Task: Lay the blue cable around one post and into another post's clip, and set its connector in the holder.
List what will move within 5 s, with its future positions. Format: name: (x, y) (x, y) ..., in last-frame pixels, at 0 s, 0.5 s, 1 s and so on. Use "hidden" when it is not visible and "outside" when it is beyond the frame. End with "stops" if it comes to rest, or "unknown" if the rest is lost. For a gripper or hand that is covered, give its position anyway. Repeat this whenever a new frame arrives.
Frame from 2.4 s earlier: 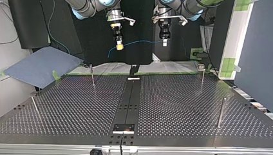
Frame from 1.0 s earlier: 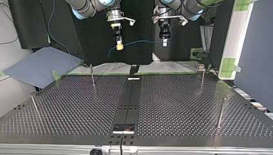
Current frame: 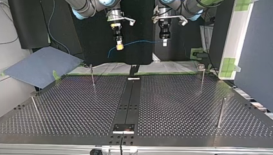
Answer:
blue cable: (141, 42) (142, 40) (142, 39) (142, 38) (142, 38) (142, 39) (142, 44) (143, 51) (144, 57) (149, 63) (160, 63)
robot's left gripper: (164, 45) (164, 45) (164, 42) (164, 42) (164, 42) (161, 42) (167, 44) (170, 49) (177, 59) (190, 65) (205, 75)
robot's right gripper: (120, 47) (120, 47) (120, 43) (121, 42) (121, 42) (119, 44) (120, 45) (118, 54) (115, 63) (111, 69) (121, 65)

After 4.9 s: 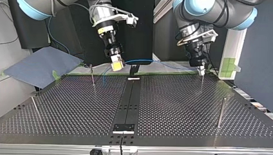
blue cable: (157, 62) (171, 66) (180, 72) (183, 78) (193, 87) (198, 95) (196, 101) (193, 103) (188, 103) (184, 101) (179, 98)
robot's left gripper: (202, 74) (234, 80) (241, 90) (244, 100) (258, 109) (259, 117) (252, 120) (245, 119) (240, 116) (233, 112) (230, 111)
robot's right gripper: (118, 66) (126, 66) (136, 72) (142, 79) (150, 84) (155, 91) (156, 100) (157, 101) (151, 102) (148, 99) (143, 93)

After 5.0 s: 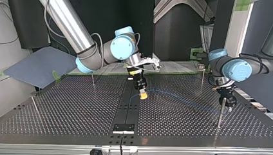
blue cable: (179, 98) (177, 98) (171, 98) (167, 97) (163, 96) (156, 95) (151, 95) (151, 85) (151, 78) (148, 76) (147, 82)
robot's left gripper: (230, 111) (227, 111) (225, 110) (226, 109) (225, 108) (224, 108) (223, 108) (223, 109) (222, 108) (219, 109) (217, 108)
robot's right gripper: (143, 93) (139, 92) (130, 89) (119, 86) (109, 81) (94, 77) (80, 69) (77, 56) (80, 45) (78, 38) (68, 54)

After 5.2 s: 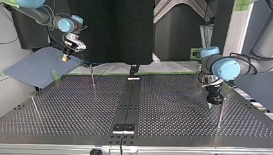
blue cable: (147, 84) (148, 85) (151, 84) (152, 83) stops
robot's left gripper: (216, 108) (214, 108) (214, 108) (215, 105) (223, 101) (229, 91) (231, 79) (243, 87) (248, 95) (252, 100) (247, 98)
robot's right gripper: (66, 59) (69, 63) (77, 60) (79, 59) stops

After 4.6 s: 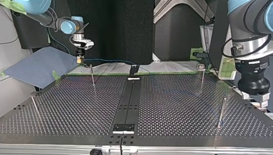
robot's left gripper: (254, 101) (241, 94) (224, 81) (224, 72) (232, 68) (235, 67) (233, 68) (207, 68) (186, 59) (167, 54) (152, 61)

